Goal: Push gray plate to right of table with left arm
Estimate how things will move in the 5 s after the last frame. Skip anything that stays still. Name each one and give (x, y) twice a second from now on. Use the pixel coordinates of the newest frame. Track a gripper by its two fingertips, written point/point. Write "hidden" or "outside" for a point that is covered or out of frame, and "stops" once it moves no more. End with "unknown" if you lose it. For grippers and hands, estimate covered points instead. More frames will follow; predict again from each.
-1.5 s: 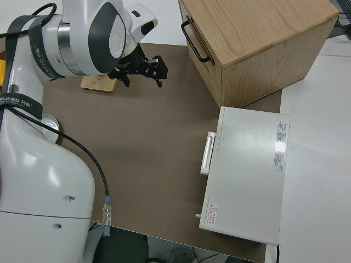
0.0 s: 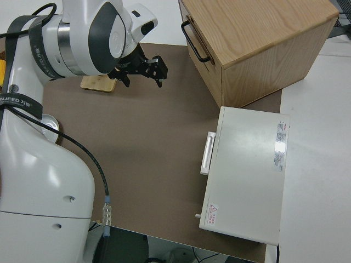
gray plate: (40, 132) (40, 132) (40, 132) (40, 132) (40, 132) (40, 132) (41, 133) (43, 134) (50, 137) (78, 142) (103, 147)
left gripper: outside outside outside outside (20, 128)/(21, 126) (23, 130)/(24, 127) (26, 132)/(27, 129) (29, 134)/(30, 131) (36, 137)/(37, 134) (62, 144)/(63, 141) (85, 149)/(86, 146)

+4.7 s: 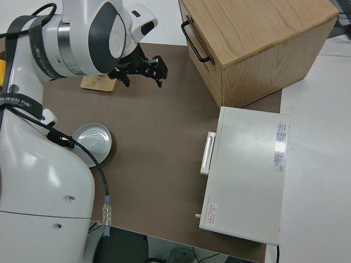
gray plate: (91, 145) (113, 148) (126, 148) (138, 148) (147, 147) stops
left gripper: (73, 147)/(75, 144) (95, 151)/(96, 148) (109, 151)/(109, 147) (122, 150)/(123, 147) (133, 149)/(133, 145) (132, 144)/(132, 141) (110, 137)/(110, 134) (87, 131)/(88, 128) (63, 129)/(64, 126) (39, 126)/(40, 123) (25, 125)/(26, 122)

